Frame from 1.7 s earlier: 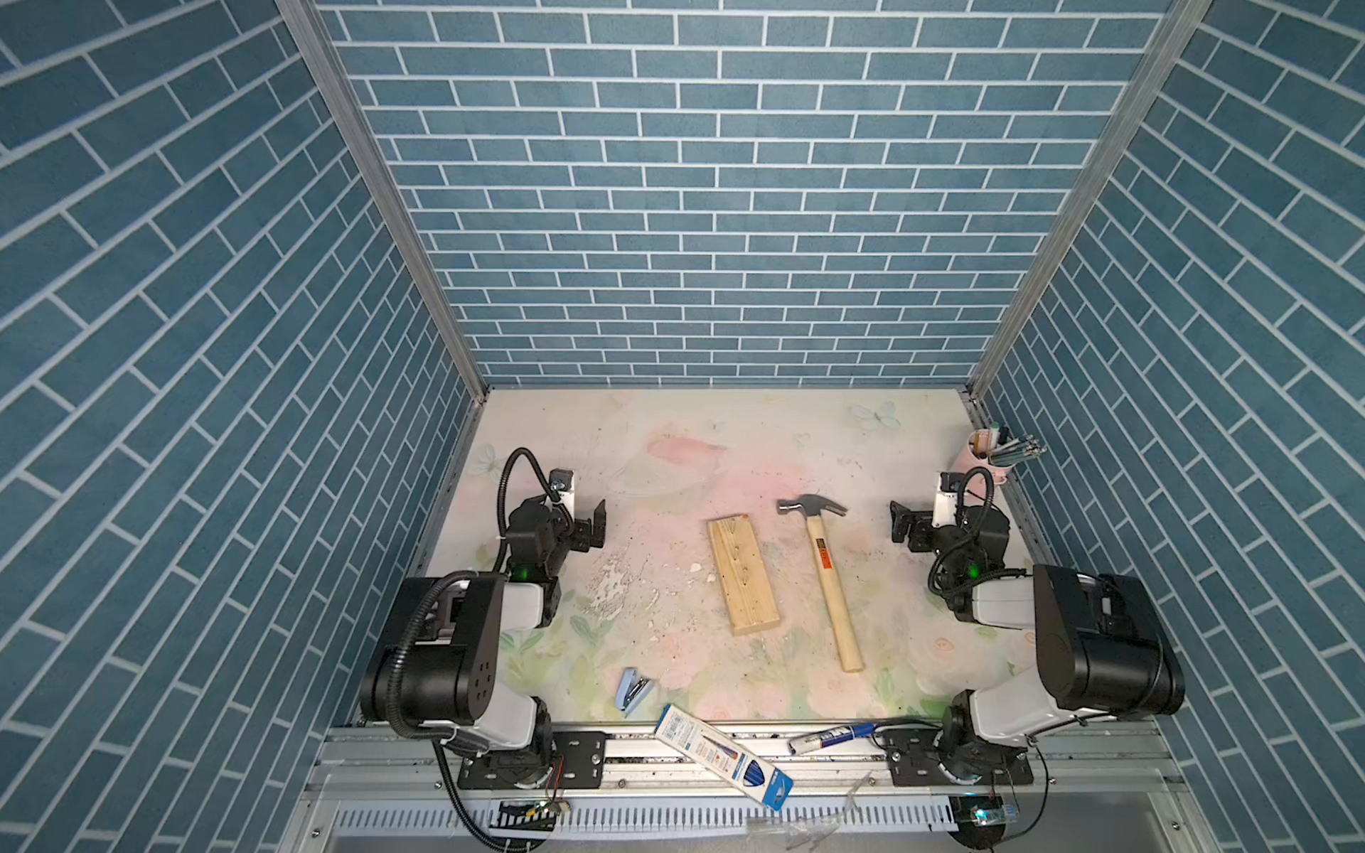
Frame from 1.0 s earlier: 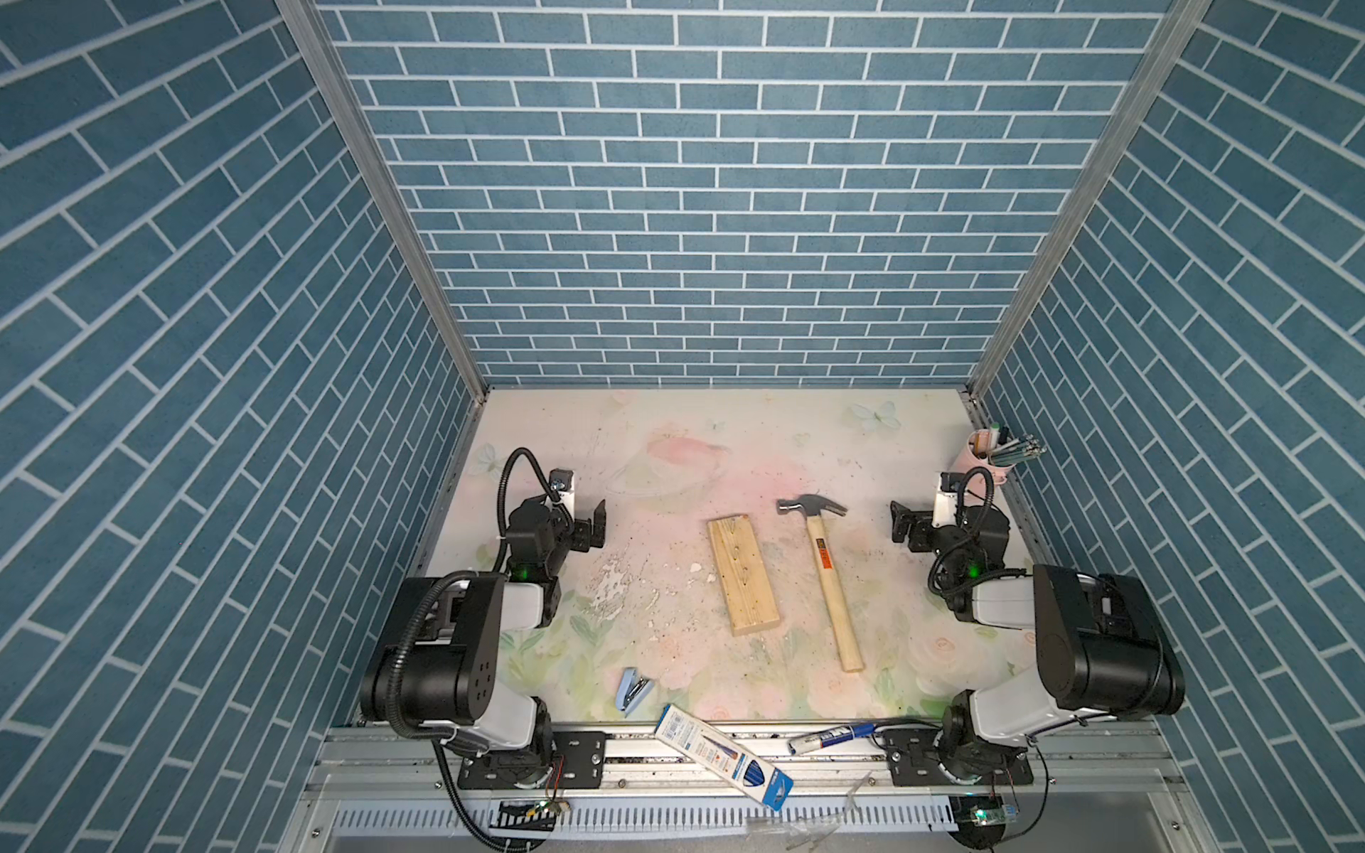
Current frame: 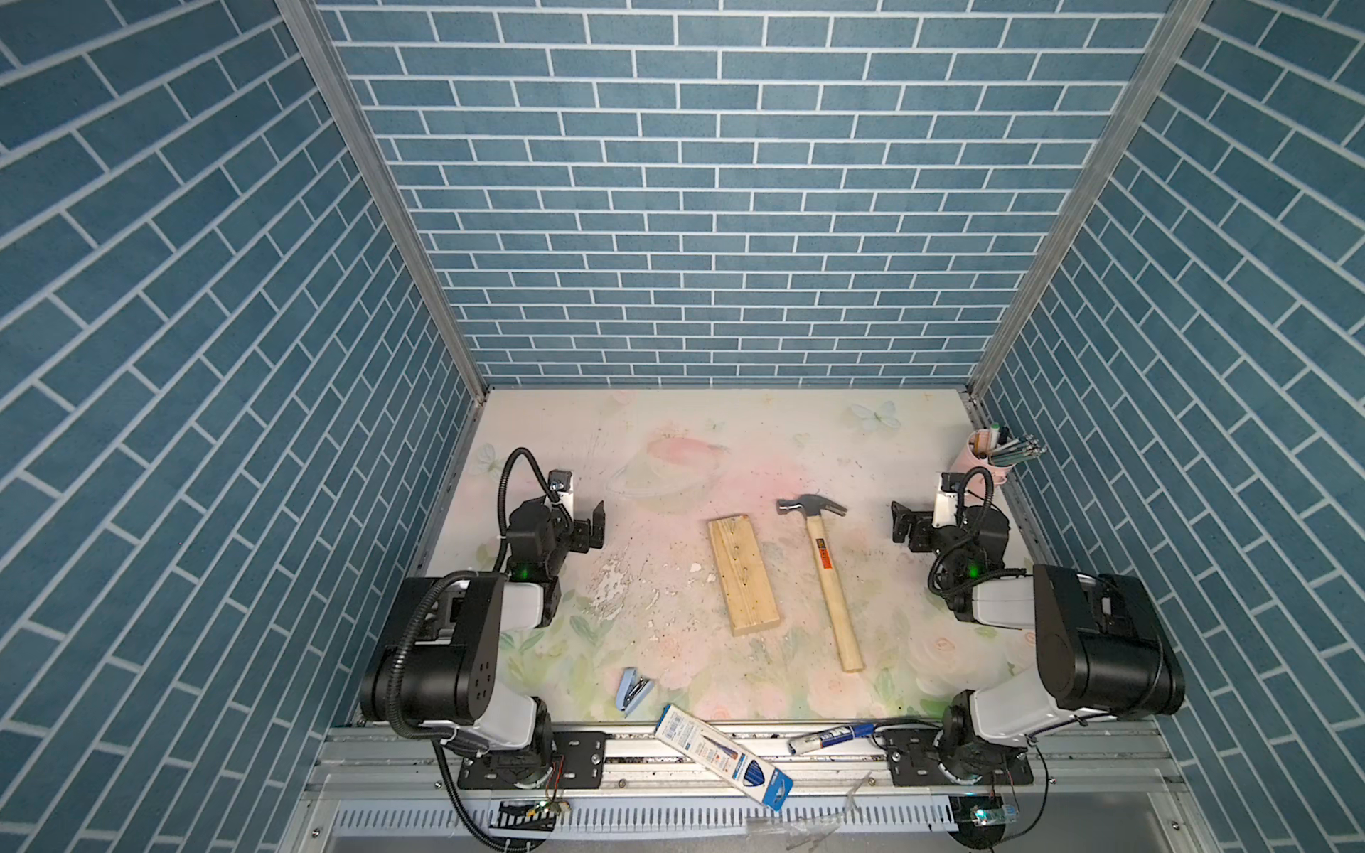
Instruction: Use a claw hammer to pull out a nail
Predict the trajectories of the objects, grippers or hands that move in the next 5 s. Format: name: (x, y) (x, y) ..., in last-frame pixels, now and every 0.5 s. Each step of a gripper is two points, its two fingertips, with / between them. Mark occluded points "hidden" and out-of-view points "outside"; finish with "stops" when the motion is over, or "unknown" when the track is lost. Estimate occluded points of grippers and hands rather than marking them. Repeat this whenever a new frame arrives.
robot's left gripper: (552, 497)/(602, 505) (535, 494)/(587, 497) (545, 477)/(600, 469) (632, 478)/(679, 478) (662, 507)/(703, 509) (673, 514)/(711, 514) (676, 517)/(713, 517) (676, 518)/(713, 517) (677, 513)/(714, 512) (677, 495)/(713, 492) (687, 476)/(719, 469)
robot's right gripper: (895, 505)/(943, 505) (909, 499)/(959, 503) (959, 453)/(1007, 483) (883, 482)/(929, 497) (830, 520)/(864, 524) (810, 529)/(836, 528) (803, 536)/(825, 535) (808, 536)/(821, 534) (811, 534)/(825, 532) (821, 521)/(835, 518) (810, 519)/(824, 514)

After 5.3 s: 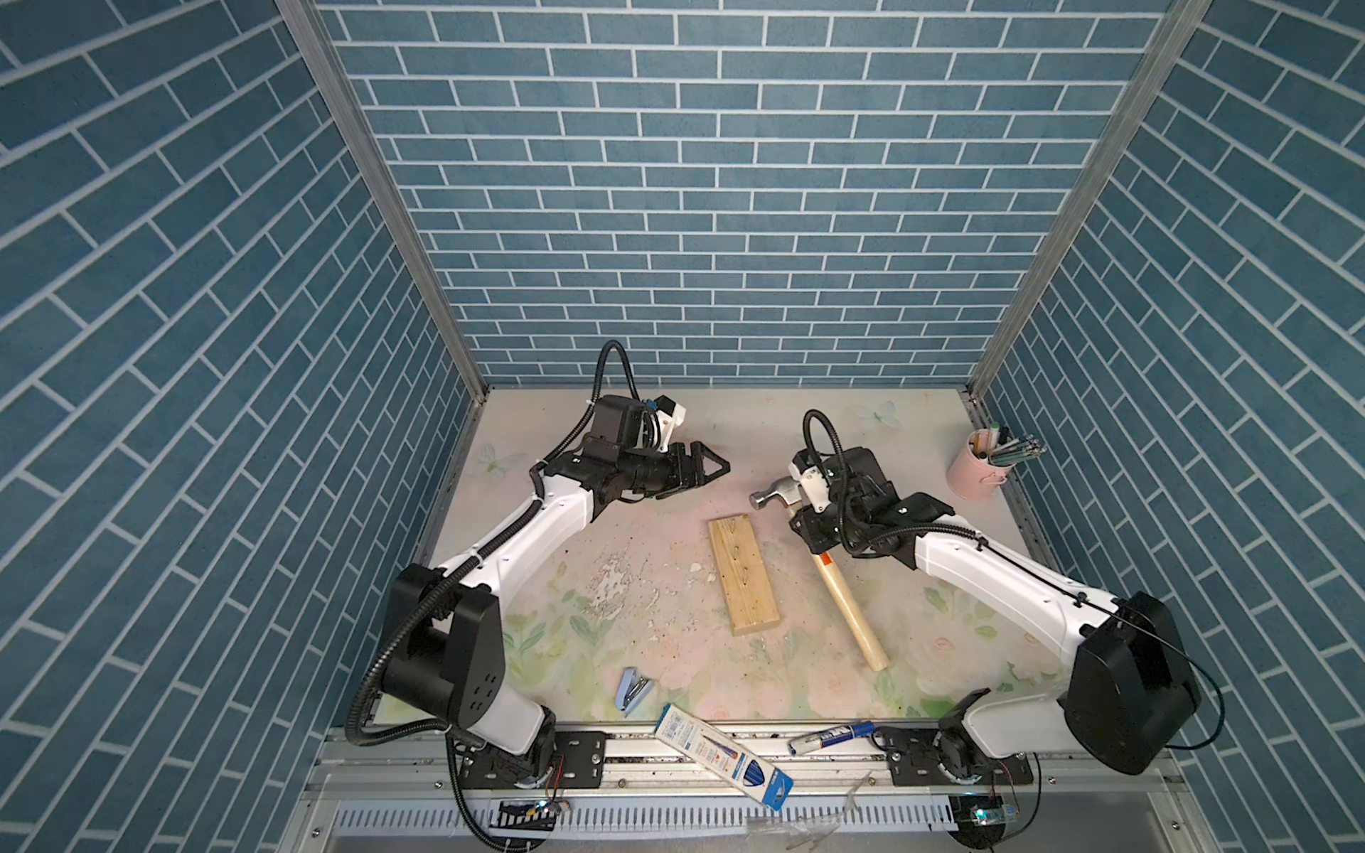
claw hammer with wooden handle: (830, 567) (815, 576) (796, 563) (796, 563) (795, 561) (794, 559) (795, 554) (796, 549) (798, 544) (791, 518) (782, 477)
robot's left gripper: (700, 477)/(729, 467) (716, 481)/(739, 468) (728, 493)/(750, 481) (737, 492)/(756, 482) (745, 497)/(760, 487) (746, 503)/(758, 496) (747, 514)/(755, 510) (751, 508)/(758, 505) (749, 497)/(753, 492) (731, 480)/(735, 475) (714, 457)/(716, 450)
robot's right gripper: (791, 525)/(805, 518) (771, 535)/(783, 526) (752, 523)/(764, 513) (748, 530)/(759, 518) (749, 528)/(760, 516) (749, 530)/(759, 517) (750, 533)/(760, 520) (750, 531)/(760, 518) (752, 520)/(762, 506) (752, 504)/(769, 484) (754, 467)/(770, 460)

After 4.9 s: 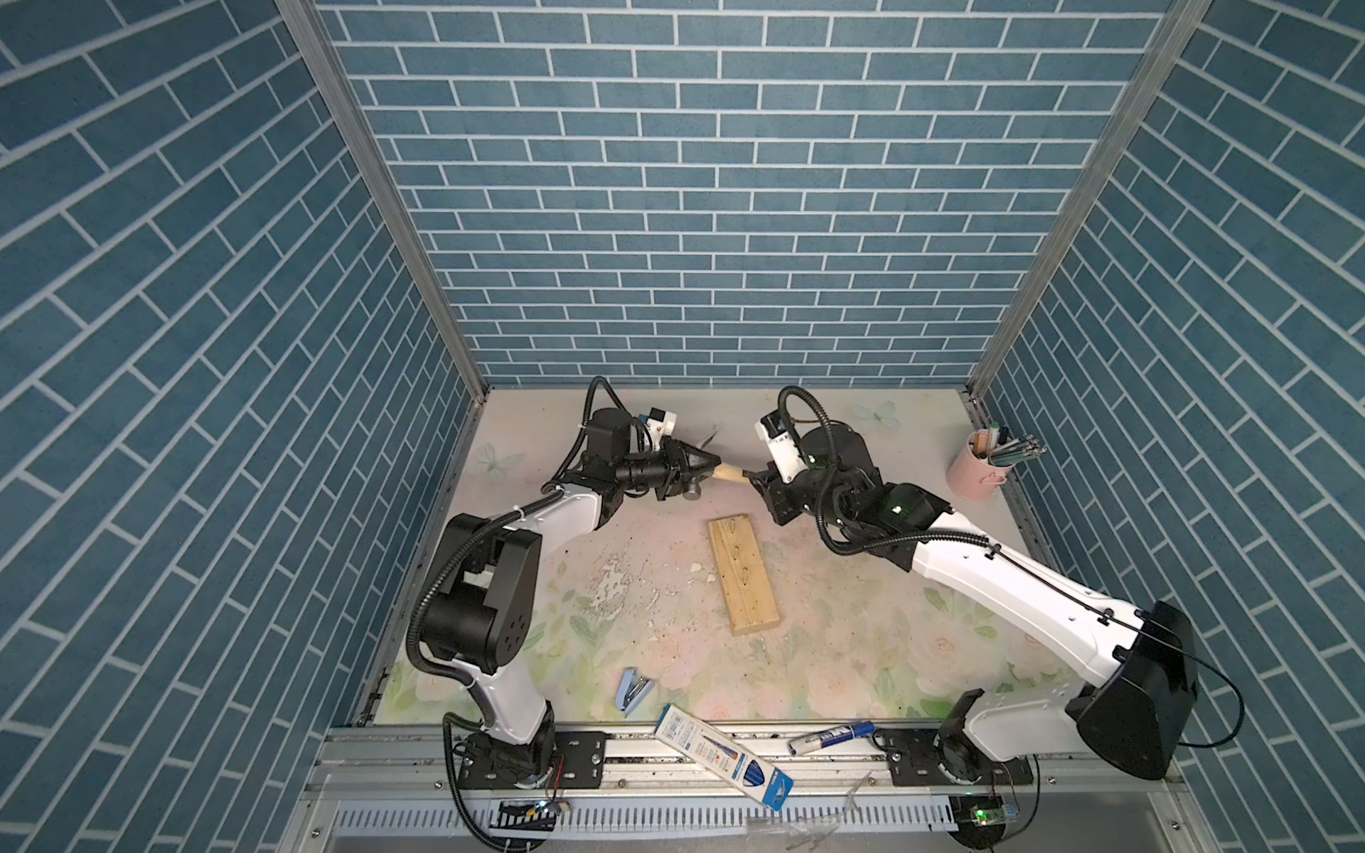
claw hammer with wooden handle: (785, 486) (770, 439) (764, 437) (769, 436) (776, 434) (784, 433) (791, 432) (792, 428) (793, 425) (802, 425) (818, 422)
robot's left gripper: (716, 466)/(719, 459) (709, 439)/(710, 431) (706, 440)/(707, 433) (712, 438)/(713, 431) (722, 441)/(724, 433) (740, 451)/(741, 444) (757, 469)/(759, 463) (761, 471)/(763, 465) (765, 482)/(770, 465) (747, 477)/(755, 458) (721, 460)/(738, 445)
robot's right gripper: (752, 476)/(770, 466) (769, 452)/(787, 455) (752, 441)/(763, 451) (751, 434)/(759, 447) (761, 426)/(766, 438) (772, 412)/(775, 423) (774, 410)/(776, 420) (773, 406)/(773, 413) (771, 410)/(771, 417) (786, 407)/(787, 414) (798, 404)/(800, 410)

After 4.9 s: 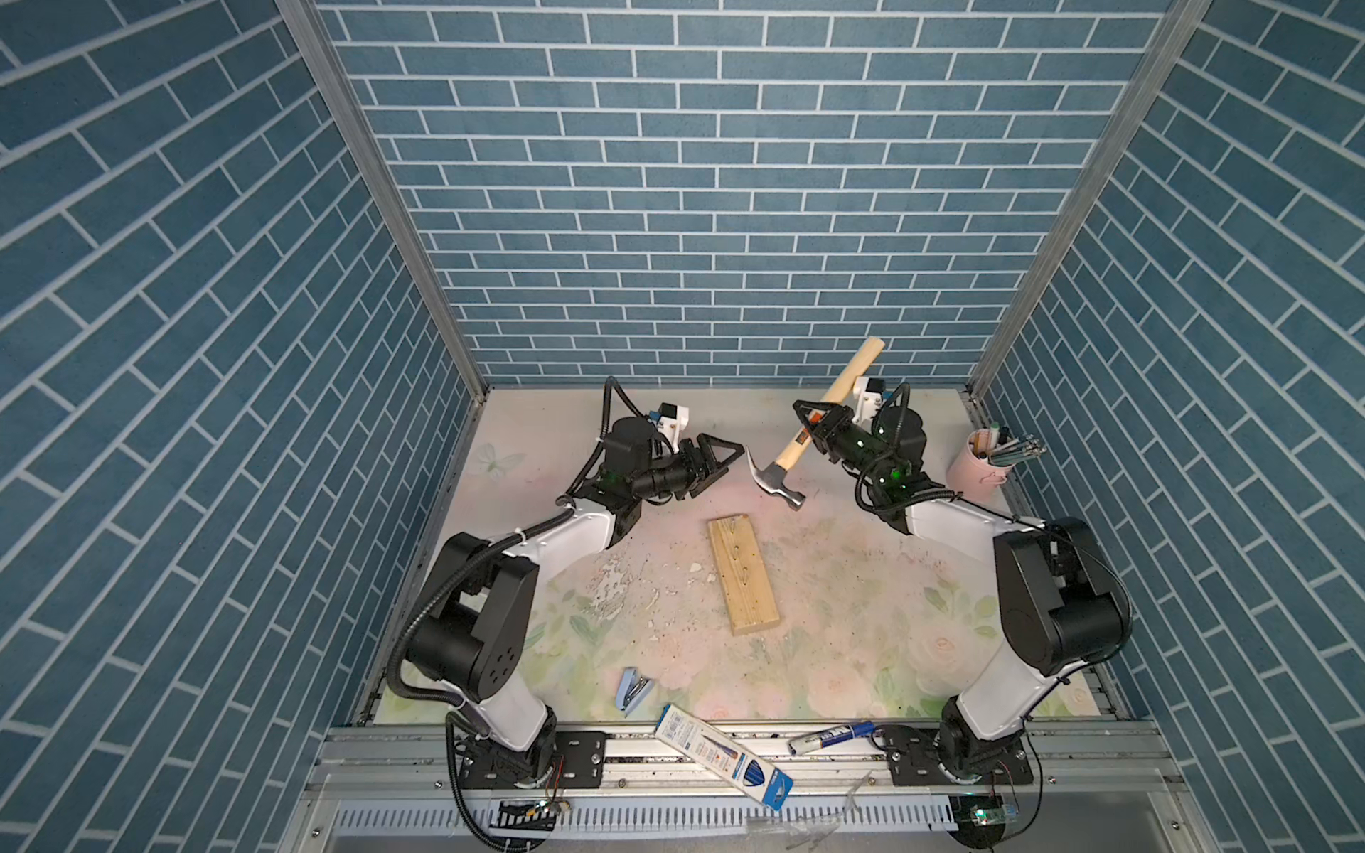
claw hammer with wooden handle: (817, 418) (821, 437) (814, 453) (792, 465) (781, 459) (774, 450) (764, 457) (753, 464) (741, 488) (728, 522) (732, 540)
robot's left gripper: (727, 465)/(742, 449) (713, 474)/(732, 462) (719, 484)/(737, 473) (737, 503)/(753, 494) (755, 511)/(770, 502) (760, 520)/(774, 512) (763, 520)/(772, 514) (756, 531)/(761, 528) (733, 556)/(737, 553) (723, 582)/(727, 579) (718, 584)/(718, 584)
robot's right gripper: (796, 403)/(798, 409) (806, 415)/(811, 419) (781, 456)/(789, 454) (761, 467)/(769, 462) (749, 457)/(758, 451) (747, 452)/(756, 446) (747, 452)/(755, 446) (731, 465)/(739, 458) (708, 495)/(715, 487) (699, 528)/(706, 519) (713, 555)/(720, 547)

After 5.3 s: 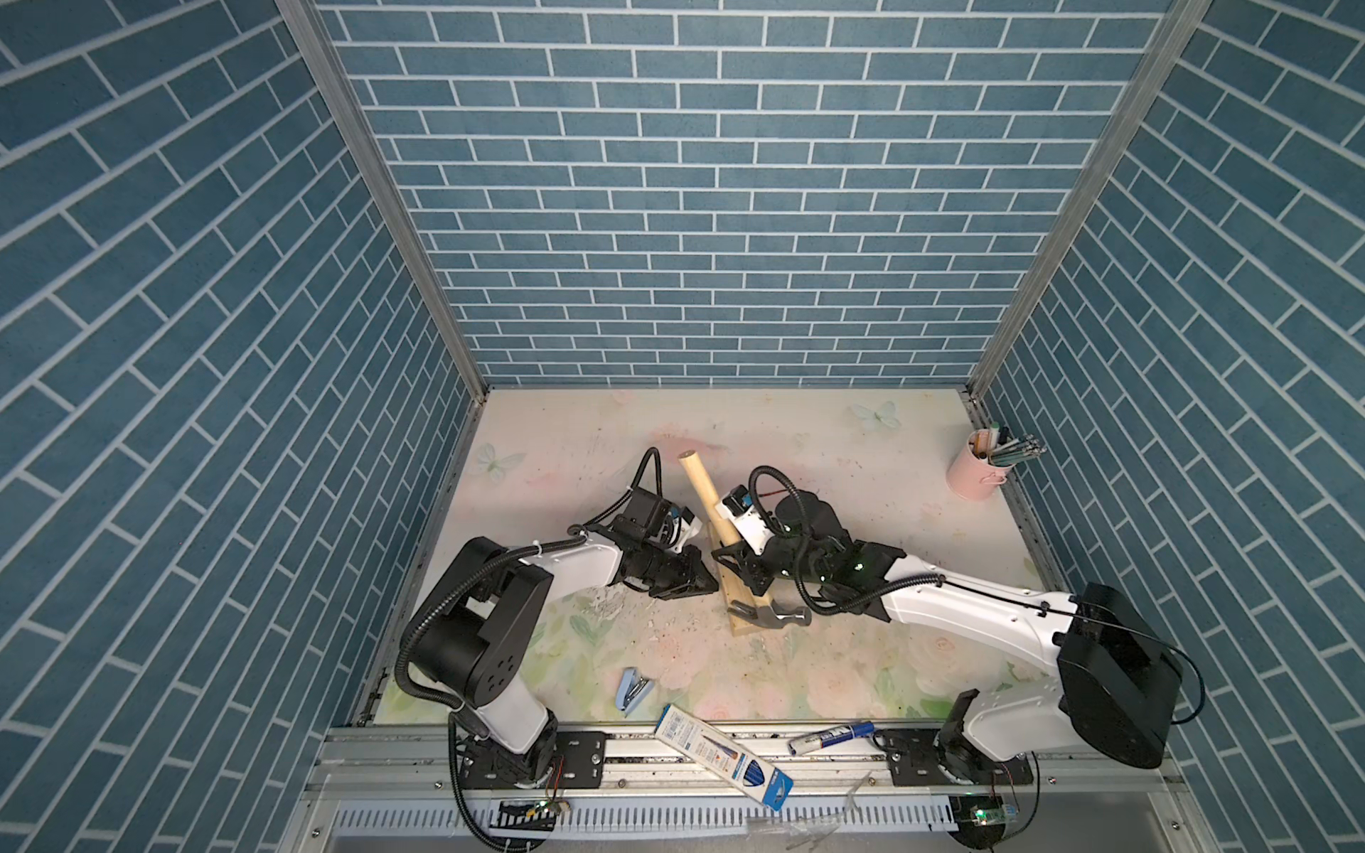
robot's right gripper: (713, 555)/(720, 546) (702, 539)/(709, 530) (696, 534)/(703, 525) (695, 533)/(703, 525) (698, 533)/(705, 524) (696, 533)/(705, 521) (690, 529)/(705, 511) (686, 508)/(702, 490) (695, 495)/(710, 479) (722, 507)/(733, 495) (737, 511)/(746, 501)

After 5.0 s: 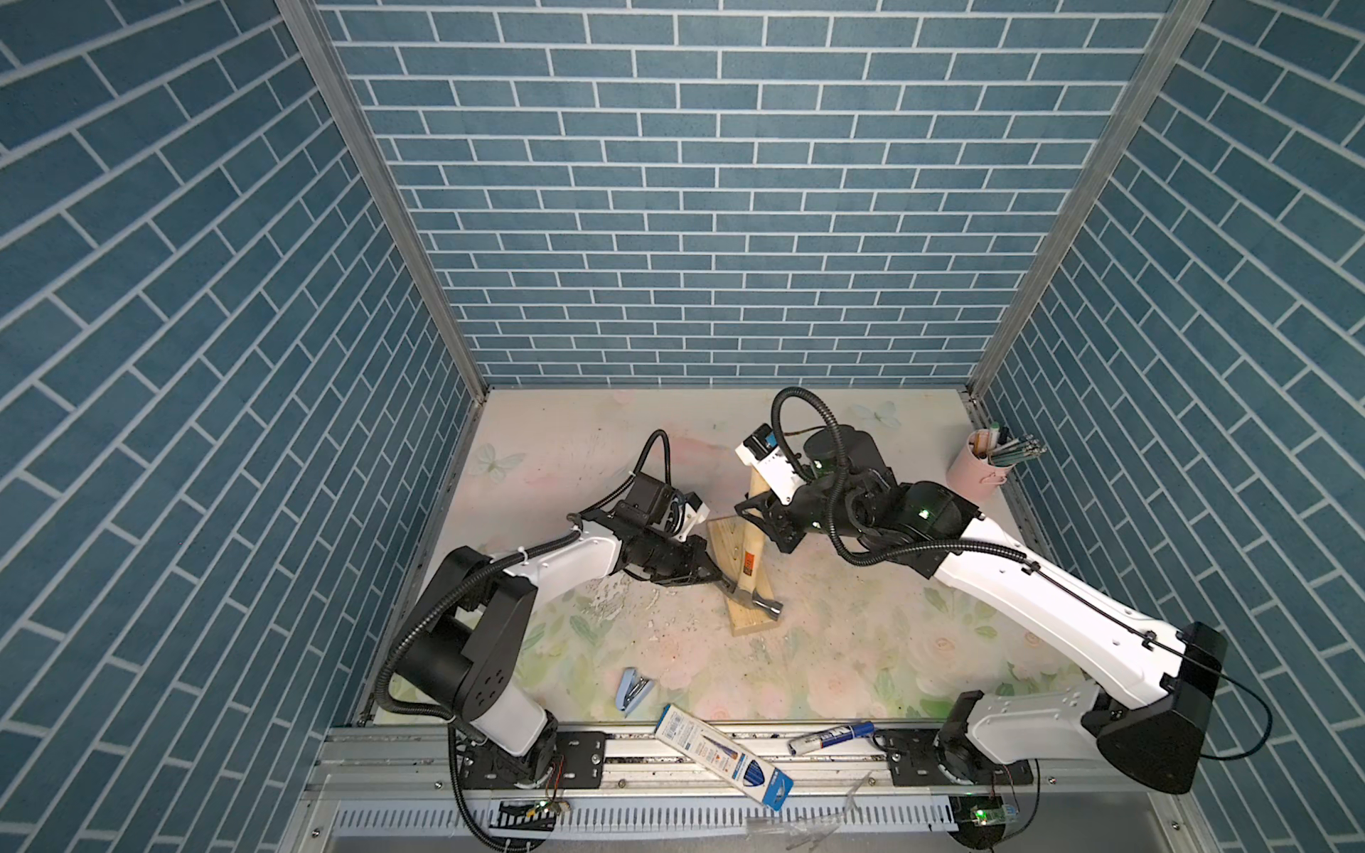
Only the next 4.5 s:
claw hammer with wooden handle: (753, 540) (753, 540) (752, 540) (751, 542) (751, 544) (759, 548) (776, 553) (791, 550) (783, 546) (772, 544)
robot's left gripper: (717, 577)/(719, 576) (716, 576)/(718, 576) (714, 575)/(716, 575) (712, 575)/(715, 575) (700, 567)/(717, 566) (701, 559)/(723, 557) (701, 549)/(721, 546) stops
robot's right gripper: (738, 511)/(746, 501) (740, 513)/(749, 503) (742, 515)/(751, 505) (743, 517)/(751, 507) (743, 521)/(751, 511) (750, 522)/(758, 512) (771, 533)/(779, 523) (778, 523)/(787, 513) (766, 520)/(775, 510) (756, 515)/(765, 505)

